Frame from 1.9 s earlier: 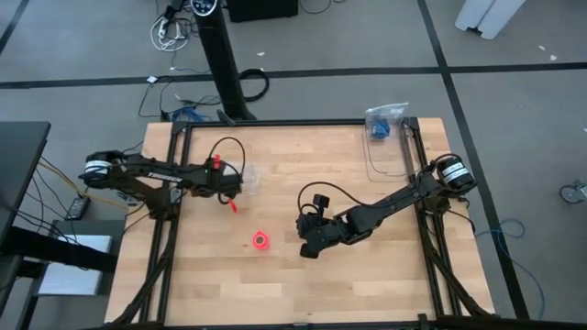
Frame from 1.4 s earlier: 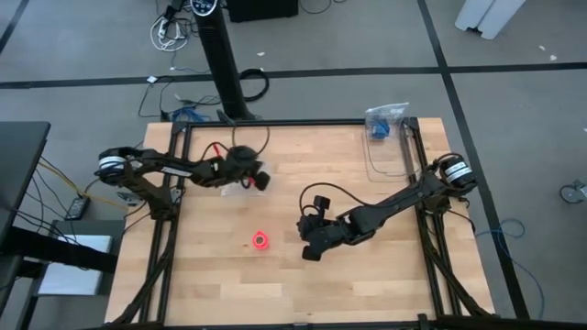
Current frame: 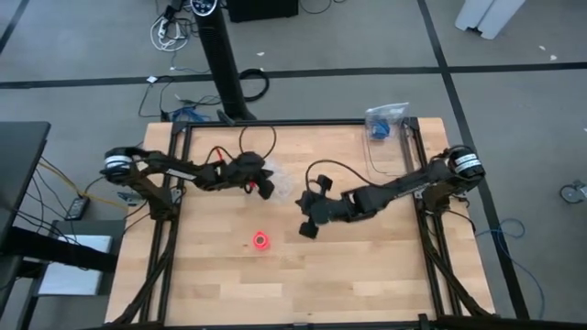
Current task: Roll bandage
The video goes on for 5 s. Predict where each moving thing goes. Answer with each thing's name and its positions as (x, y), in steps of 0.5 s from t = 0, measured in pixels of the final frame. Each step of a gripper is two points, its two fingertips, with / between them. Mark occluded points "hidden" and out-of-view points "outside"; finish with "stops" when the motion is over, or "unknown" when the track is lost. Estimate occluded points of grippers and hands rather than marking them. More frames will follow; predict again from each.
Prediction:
clear plastic zip bag: (269, 182) (269, 182) (267, 179) (269, 177) (280, 173) (294, 168) (296, 169) stops
robot's left gripper: (273, 173)/(273, 173) (264, 184)/(264, 184) (264, 195)/(264, 195) (264, 194)/(264, 194) (255, 191)/(255, 191) (262, 181)/(261, 188) (273, 181)/(271, 191) (276, 193)/(275, 199) (268, 179)/(266, 189) stops
robot's right gripper: (296, 200)/(296, 200) (286, 170)/(288, 168) (278, 172)/(282, 167) (280, 174)/(280, 174) (292, 158)/(292, 158) (316, 162)/(316, 162) (318, 165)/(318, 165) (323, 160)/(323, 160) (327, 163)/(327, 163) (325, 164)/(325, 164) (325, 169)/(325, 169)

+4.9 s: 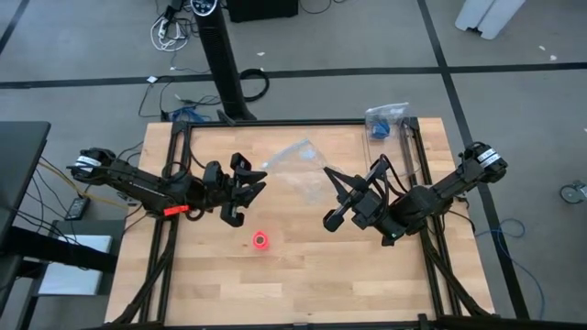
clear plastic zip bag: (301, 171) (300, 171) (300, 171) (299, 179) (302, 193) (304, 208) (304, 217) stops
robot's left gripper: (266, 174)/(265, 183) (266, 172)/(265, 181) (265, 175)/(265, 180) (269, 179)/(269, 179) (282, 190)/(282, 190) (282, 206)/(282, 206) (282, 208)/(282, 208) (288, 211)/(288, 211) stops
robot's right gripper: (325, 168)/(325, 168) (325, 169)/(325, 169) (325, 169)/(325, 169) (322, 171)/(324, 169) (330, 179)/(336, 173) (299, 213)/(299, 211) (297, 213)/(298, 206) (291, 211)/(292, 205) stops

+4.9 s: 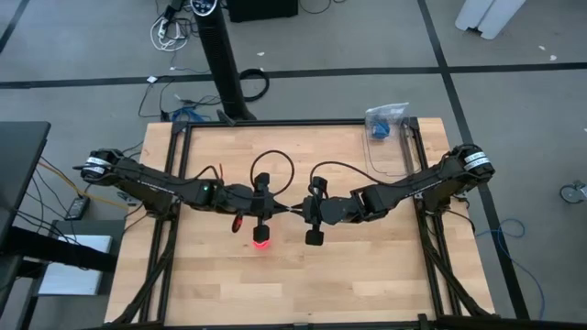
clear plastic zip bag: (307, 218) (308, 220) (309, 221) (309, 222) (309, 219) (300, 219) (295, 217) stops
robot's left gripper: (289, 210)/(289, 210) (289, 209)/(289, 209) (289, 209)/(289, 209) (289, 209)/(289, 209) (290, 205)/(290, 205) (278, 206)/(278, 206) (270, 205)/(270, 205) (270, 204)/(270, 204) (270, 204)/(270, 204) (272, 206)/(272, 206) (284, 211)/(284, 211)
robot's right gripper: (292, 210)/(293, 208) (306, 210)/(306, 208) (322, 214)/(322, 213) (332, 222)/(332, 220) (333, 222)/(335, 215) (332, 220)/(334, 213) (327, 221)/(328, 214) (326, 220)/(327, 216) (325, 216)/(327, 208) (319, 209)/(319, 209) (309, 209)/(309, 209)

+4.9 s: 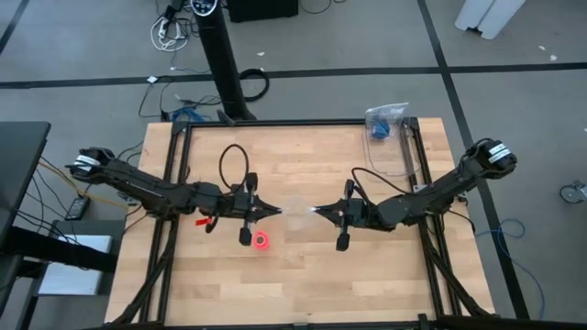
clear plastic zip bag: (295, 214) (288, 218) (280, 224) (283, 217) (290, 205) (296, 195) (295, 194) (292, 192) (289, 190) stops
robot's left gripper: (282, 211)/(282, 211) (286, 211)/(286, 211) (286, 212)/(286, 212) (284, 209)/(284, 209) (284, 199)/(284, 199) (279, 191)/(279, 191) (276, 191)/(276, 191) (272, 190)/(272, 190) (265, 188)/(265, 188) stops
robot's right gripper: (313, 209)/(313, 209) (295, 212)/(295, 212) (291, 212)/(291, 212) (293, 215)/(293, 214) (305, 206)/(307, 200) (318, 207)/(321, 198) (317, 218)/(319, 209) (288, 251)/(289, 242) (266, 247)/(270, 232) (260, 249)/(264, 230) (259, 251)/(262, 233)

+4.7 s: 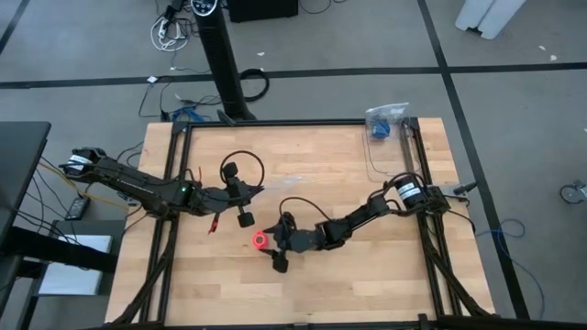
clear plastic zip bag: (284, 189) (284, 189) (284, 189) (285, 190) (285, 192) (283, 194) (279, 195) (275, 197) (272, 206) (268, 213) (265, 219)
pink bandage roll: (260, 240) (260, 241) (259, 243) (267, 235) (281, 211) (283, 192) (282, 192) (282, 191) (282, 199) (285, 208) (295, 219)
robot's left gripper: (264, 188)/(264, 188) (264, 188)/(264, 188) (264, 188)/(264, 188) (264, 188)/(264, 188) (266, 195)/(266, 195) (267, 196)/(267, 196) (268, 197)/(268, 197) (269, 197)/(269, 197) (271, 196)/(271, 196) (274, 206)/(274, 206) (265, 209)/(265, 209)
robot's right gripper: (259, 249)/(263, 231) (259, 252)/(262, 234) (261, 247)/(262, 235) (267, 248)/(267, 239) (286, 206)/(288, 198) (285, 200)/(287, 192) (283, 196)/(285, 188) (274, 193)/(276, 187) (275, 206)/(276, 202) (272, 211)/(272, 206) (283, 211)/(284, 205)

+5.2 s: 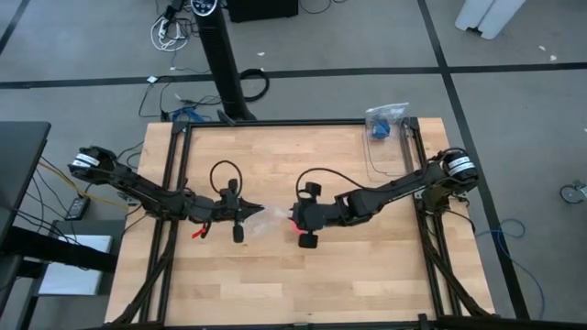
clear plastic zip bag: (266, 220) (266, 221) (266, 223) (266, 224) (266, 226) (273, 224) (284, 226) (287, 228) (289, 223) (287, 221) (284, 221)
pink bandage roll: (299, 223) (300, 223) (299, 223) (299, 223) (298, 221) (296, 214) (297, 211) (292, 210) (289, 212) (287, 213) (284, 213)
robot's right gripper: (289, 216)/(290, 209) (304, 230)/(304, 223) (308, 243)/(307, 234) (304, 231)/(302, 222) (300, 232)/(299, 223) (293, 216)/(293, 214) (299, 218)/(299, 216) (292, 213)/(292, 211) (291, 223)/(291, 221) (289, 217)/(289, 215) (284, 216)/(284, 212)

